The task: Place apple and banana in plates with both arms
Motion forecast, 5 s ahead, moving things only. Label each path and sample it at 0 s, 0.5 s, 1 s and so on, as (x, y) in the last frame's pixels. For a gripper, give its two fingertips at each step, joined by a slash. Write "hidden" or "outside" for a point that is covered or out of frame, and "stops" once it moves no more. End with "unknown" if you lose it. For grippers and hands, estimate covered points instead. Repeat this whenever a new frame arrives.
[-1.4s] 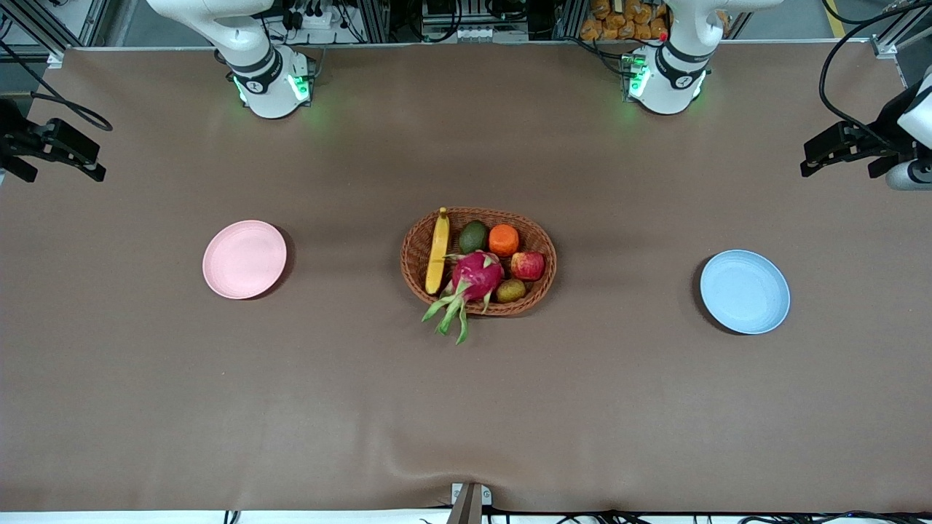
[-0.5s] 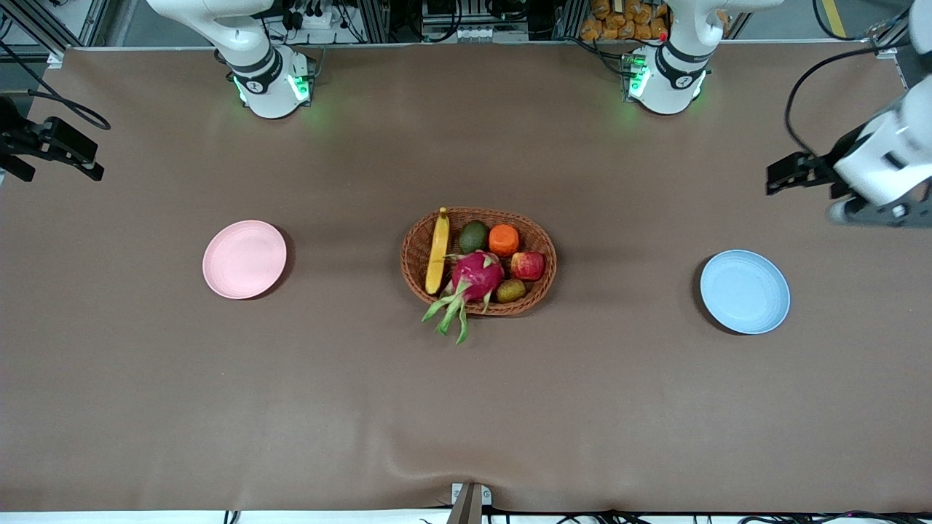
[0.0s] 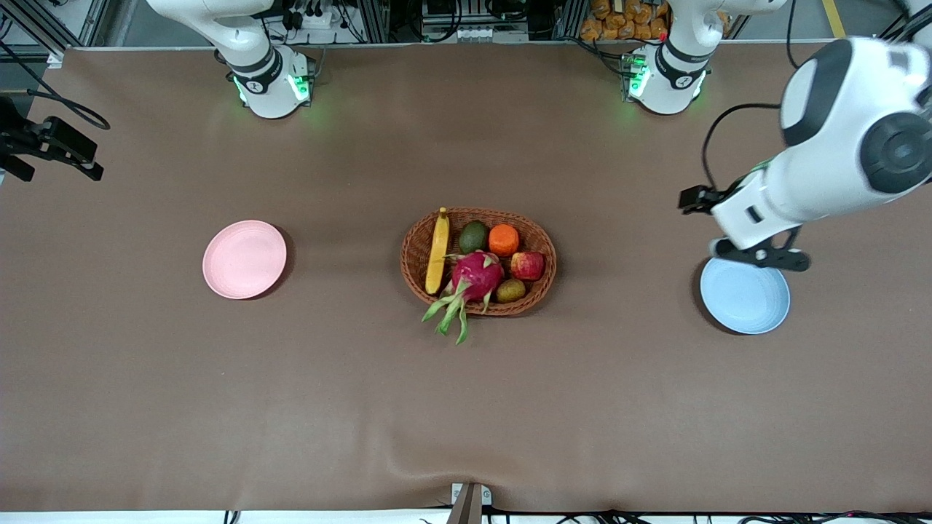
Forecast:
red apple: (527, 265) (527, 265) (527, 265) (527, 265) hidden hidden hidden hidden hidden (560, 263) (632, 286)
robot's left gripper: (686, 209)/(738, 219) (594, 234)/(641, 239) (540, 258)/(583, 258) (516, 265)/(556, 263) (507, 264)/(546, 262) (503, 264)/(542, 263) (508, 265)/(539, 264) (511, 265)/(537, 264) (514, 256)/(542, 255) (559, 266)/(588, 264) (615, 286)/(645, 285)

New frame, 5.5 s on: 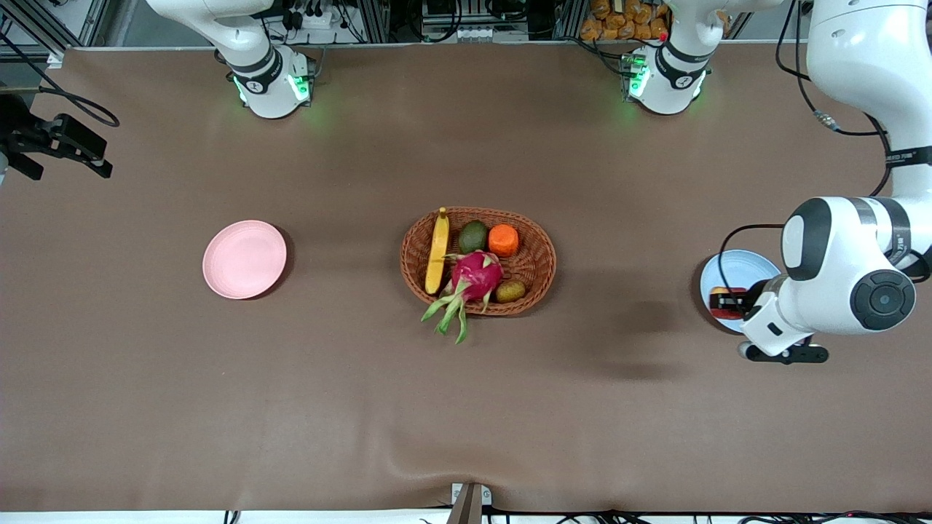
red apple: (727, 303) (759, 294) (753, 297) stops
robot's left gripper: (716, 303)/(747, 303) (751, 293)/(782, 295) (744, 295)/(773, 298) (742, 292)/(770, 295) (738, 291)/(772, 295) (735, 296)/(776, 302) (755, 306)/(801, 313) (768, 322)/(819, 330) (779, 301)/(836, 312) (802, 231)/(863, 237) (828, 159)/(894, 161)
robot's right gripper: (43, 174)/(107, 173) (46, 172)/(109, 170) (48, 170)/(111, 168) (61, 170)/(125, 167) (70, 171)/(134, 166) (85, 169)/(149, 162) (96, 169)/(159, 161) (169, 171)/(229, 154) (231, 190)/(285, 168) (311, 206)/(356, 181) (397, 212)/(437, 193)

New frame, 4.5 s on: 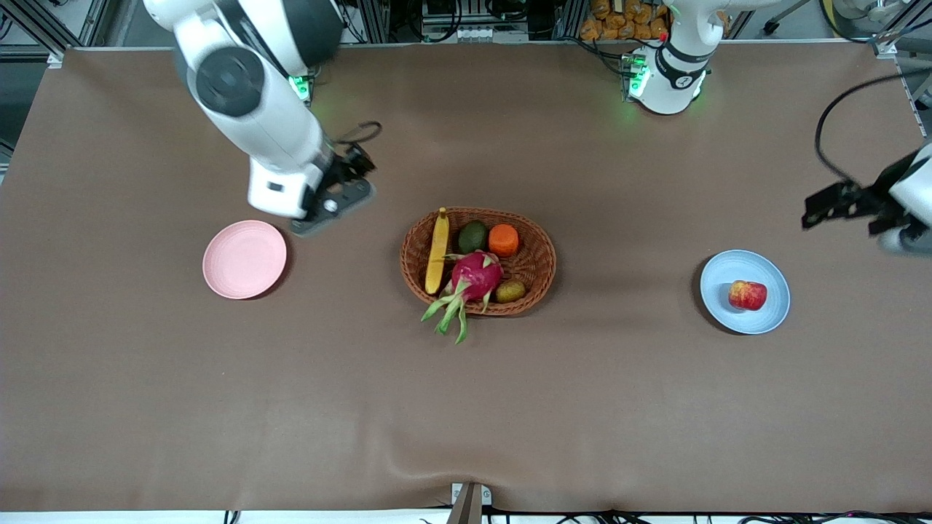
yellow banana: (438, 250) (438, 250) (438, 250) (438, 250) (439, 250) (440, 251) (441, 252) (434, 255) (404, 269) (316, 277) (284, 269)
robot's left gripper: (804, 227)/(866, 232) (828, 158)/(895, 160) (834, 172)/(898, 174) (829, 174)/(892, 173) stops
robot's right gripper: (315, 208)/(360, 183) (400, 211)/(439, 193) (422, 212)/(455, 200) (425, 218)/(450, 211) (428, 217)/(448, 212) (431, 216)/(445, 213) (437, 214)/(443, 212) (432, 214)/(439, 213) (404, 222)/(411, 221) (317, 225)/(325, 225) (255, 216)/(263, 216)

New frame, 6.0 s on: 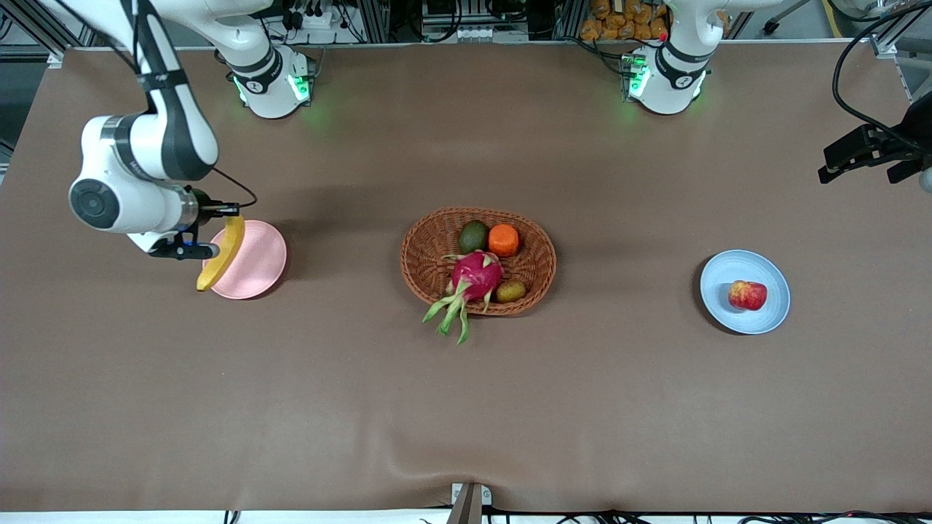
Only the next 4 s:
yellow banana: (223, 252) (236, 254) (244, 252) stops
robot's right gripper: (224, 209)/(231, 209) (233, 214)/(239, 214) (236, 214)/(246, 213) (216, 213)/(253, 211) (164, 217)/(211, 214) (123, 211)/(176, 208) (103, 208)/(157, 206) (97, 214)/(151, 213) (73, 189)/(132, 187)

